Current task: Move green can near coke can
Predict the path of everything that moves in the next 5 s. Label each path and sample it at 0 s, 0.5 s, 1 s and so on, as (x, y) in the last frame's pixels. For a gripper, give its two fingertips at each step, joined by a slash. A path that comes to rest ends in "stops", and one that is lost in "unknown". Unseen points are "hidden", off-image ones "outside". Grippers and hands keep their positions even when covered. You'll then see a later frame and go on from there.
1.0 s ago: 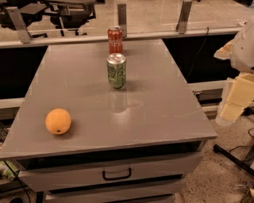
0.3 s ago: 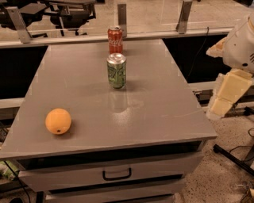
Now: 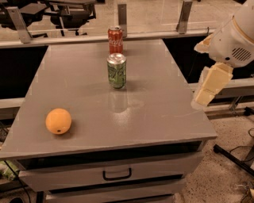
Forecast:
green soda can: (117, 71) (117, 71) (117, 71) (117, 71) (117, 71) (117, 71) (117, 71) (117, 69) (120, 65) (131, 55) (135, 47)
robot gripper: (197, 106)/(196, 96) (174, 95)/(174, 85) (152, 89)/(153, 79) (135, 85)/(136, 76) (126, 82)/(127, 73) (118, 80)/(119, 71) (114, 77)/(115, 69) (112, 71)/(114, 65) (114, 65)/(115, 59) (125, 55)/(125, 49) (129, 46)/(130, 40)

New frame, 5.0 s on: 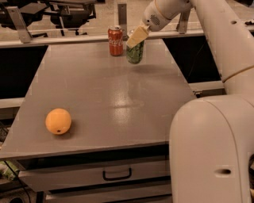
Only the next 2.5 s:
green soda can: (135, 47) (131, 45) (129, 47) (127, 50) stops
robot gripper: (129, 46)/(130, 40) (125, 44)/(126, 39) (122, 45)/(123, 40) stops

